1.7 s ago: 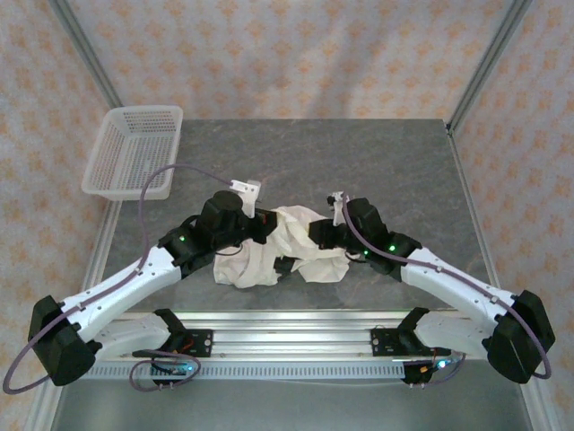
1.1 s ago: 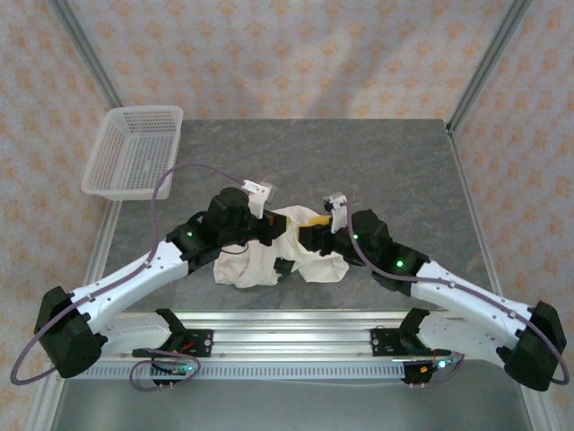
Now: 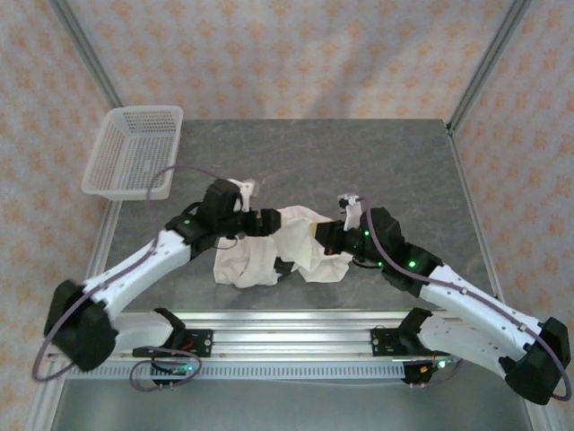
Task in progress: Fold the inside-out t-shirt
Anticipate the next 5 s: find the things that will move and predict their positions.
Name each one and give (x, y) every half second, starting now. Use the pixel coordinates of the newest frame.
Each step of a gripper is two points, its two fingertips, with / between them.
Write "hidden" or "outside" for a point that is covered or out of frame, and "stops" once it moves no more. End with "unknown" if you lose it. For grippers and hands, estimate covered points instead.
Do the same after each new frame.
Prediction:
white t-shirt: (280, 248) (280, 248) (281, 248) (282, 248) (282, 248) (282, 248) (287, 244) (294, 239) (301, 234) (269, 187) (279, 200)
robot's left gripper: (260, 218)/(280, 219) (270, 221)/(270, 221) (260, 220)/(260, 220) (260, 219)/(260, 219) (260, 219)/(260, 219) (260, 219)/(260, 219) (258, 216)/(258, 216) (232, 199)/(254, 203) (251, 258)/(264, 261) (229, 145)/(229, 145) (266, 123)/(275, 124)
robot's right gripper: (314, 226)/(314, 226) (314, 240)/(314, 240) (304, 261)/(311, 259) (285, 264)/(296, 263) (284, 264)/(296, 264) (281, 263)/(289, 263) (286, 262)/(286, 262) (313, 182)/(313, 182) (320, 163)/(320, 163) (315, 173)/(315, 173) (333, 158)/(333, 158)

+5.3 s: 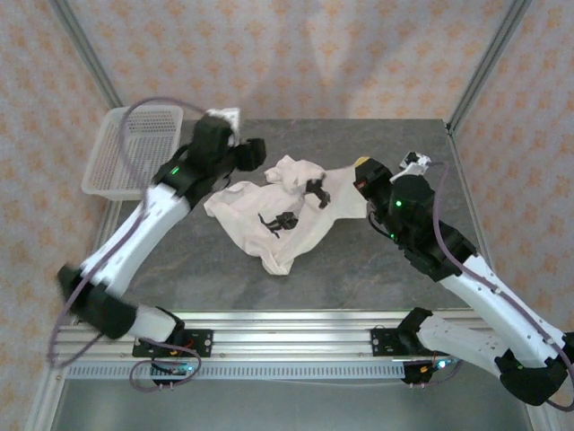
white t-shirt: (285, 208) (289, 207) (296, 203) (335, 184) (337, 226) (339, 227) (339, 227) (347, 201) (355, 176) (362, 150) (350, 182)
robot's left gripper: (239, 145)/(260, 145) (254, 259)/(272, 256) (251, 222)/(251, 222) (214, 158)/(214, 158) (231, 192)/(240, 190) (273, 210)/(283, 211) (280, 212)/(290, 215) (264, 193)/(264, 193) (198, 160)/(198, 160) (158, 96)/(158, 96) (154, 97)/(154, 97)
robot's right gripper: (362, 161)/(362, 161) (361, 162)/(361, 162) (374, 152)/(374, 152) (451, 94)/(451, 94) (398, 124)/(398, 124) (384, 132)/(384, 132) (384, 131)/(384, 131) (391, 133)/(391, 133) (428, 124)/(428, 124) (546, 63)/(546, 63) (505, 45)/(505, 45)

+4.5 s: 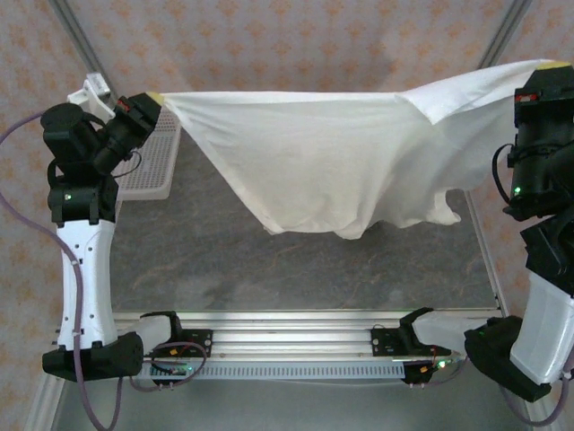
white t-shirt: (362, 150) (350, 182) (337, 214) (330, 234) (331, 234) (332, 235) (330, 226) (327, 215) (333, 196) (377, 148) (333, 174)
robot's left gripper: (157, 97)/(157, 97) (155, 97)/(155, 97) (204, 179)/(204, 179) (212, 215)/(216, 212) (219, 207)/(226, 203) (224, 215)/(232, 211) (224, 220)/(228, 219) (225, 218)/(225, 218) (181, 127)/(181, 127) (130, 89)/(130, 89) (78, 99)/(78, 99)
robot's right gripper: (546, 64)/(546, 64) (504, 44)/(504, 44) (443, 123)/(443, 123) (395, 151)/(395, 151) (387, 153)/(387, 153) (391, 152)/(391, 152) (391, 152)/(391, 152) (391, 152)/(391, 152) (450, 95)/(450, 95) (552, 74)/(552, 74) (560, 45)/(560, 45)

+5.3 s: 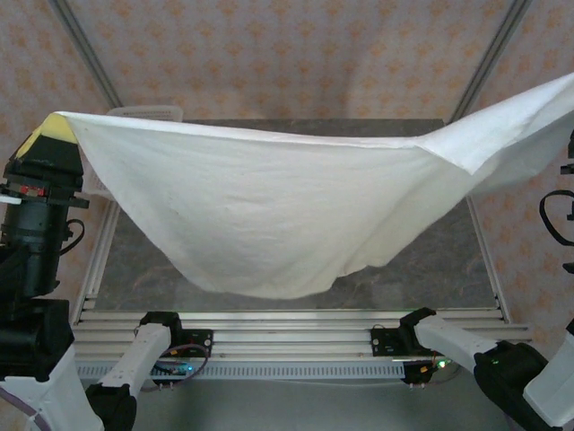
white t-shirt: (307, 189) (303, 198) (299, 207) (298, 210) (299, 210) (300, 210) (299, 209) (297, 207) stops
robot's left gripper: (55, 112)/(55, 112) (123, 88)/(123, 88) (183, 100)/(200, 88) (187, 122)/(208, 109) (233, 219)/(233, 219) (223, 207)/(228, 204) (217, 195)/(233, 189) (220, 220)/(239, 216) (224, 227)/(244, 223) (226, 231)/(246, 228) (226, 231)/(246, 228)
robot's right gripper: outside (497, 23)/(497, 23) (366, 59)/(382, 78) (382, 83)/(404, 100) (372, 219)/(372, 219) (370, 200)/(370, 200) (388, 226)/(400, 237) (369, 251)/(369, 251) (329, 220)/(342, 226) (384, 271)/(394, 281) (375, 273)/(382, 280)

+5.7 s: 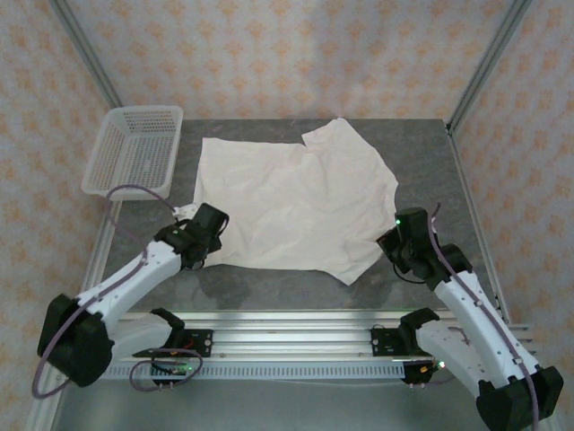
white t-shirt: (296, 204) (296, 204) (296, 199) (317, 195) (317, 218) (314, 219) (314, 219) (314, 219) (313, 212) (317, 179) (337, 154)
robot's left gripper: (189, 244)/(208, 237) (206, 256)/(222, 254) (200, 254)/(201, 254) (177, 202)/(177, 202) (217, 203)/(217, 203) (211, 201)/(221, 198) (223, 223)/(234, 223) (213, 223)/(219, 223) (216, 217)/(216, 217) (136, 116)/(136, 116) (85, 101)/(85, 101)
robot's right gripper: (387, 243)/(387, 243) (388, 239)/(388, 239) (404, 234)/(404, 234) (459, 166)/(459, 166) (422, 159)/(422, 159) (414, 169)/(414, 169) (408, 171)/(408, 171) (407, 170)/(407, 170) (406, 170)/(406, 170) (480, 93)/(480, 93) (553, 71)/(553, 71)

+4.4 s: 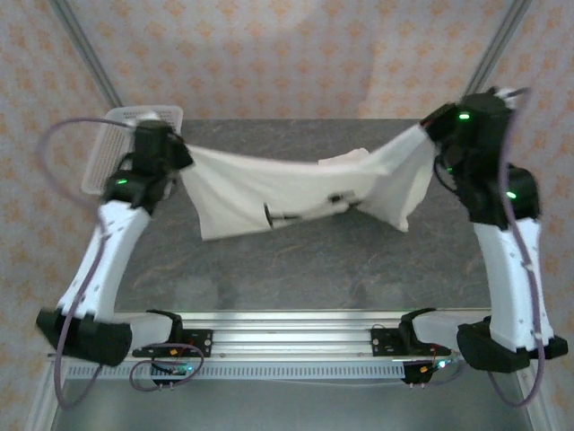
white t-shirt: (310, 186) (346, 149) (300, 174) (291, 169) (291, 157) (293, 171) (296, 193) (298, 210) stops
robot's left gripper: (175, 149)/(175, 149) (83, 98)/(83, 98) (82, 75)/(82, 75) (144, 25)/(144, 25) (153, 78)/(153, 78) (199, 224)/(199, 224) (190, 231)/(190, 231) (174, 256)/(184, 245) (204, 193)/(204, 193) (224, 170)/(224, 170) (235, 154)/(235, 154)
robot's right gripper: (442, 113)/(442, 113) (556, 79)/(556, 79) (545, 27)/(545, 27) outside outside (373, 214)/(373, 214) (395, 236)/(395, 236) (413, 263)/(416, 274) (383, 198)/(383, 198) (383, 213)/(383, 213) (384, 229)/(387, 232)

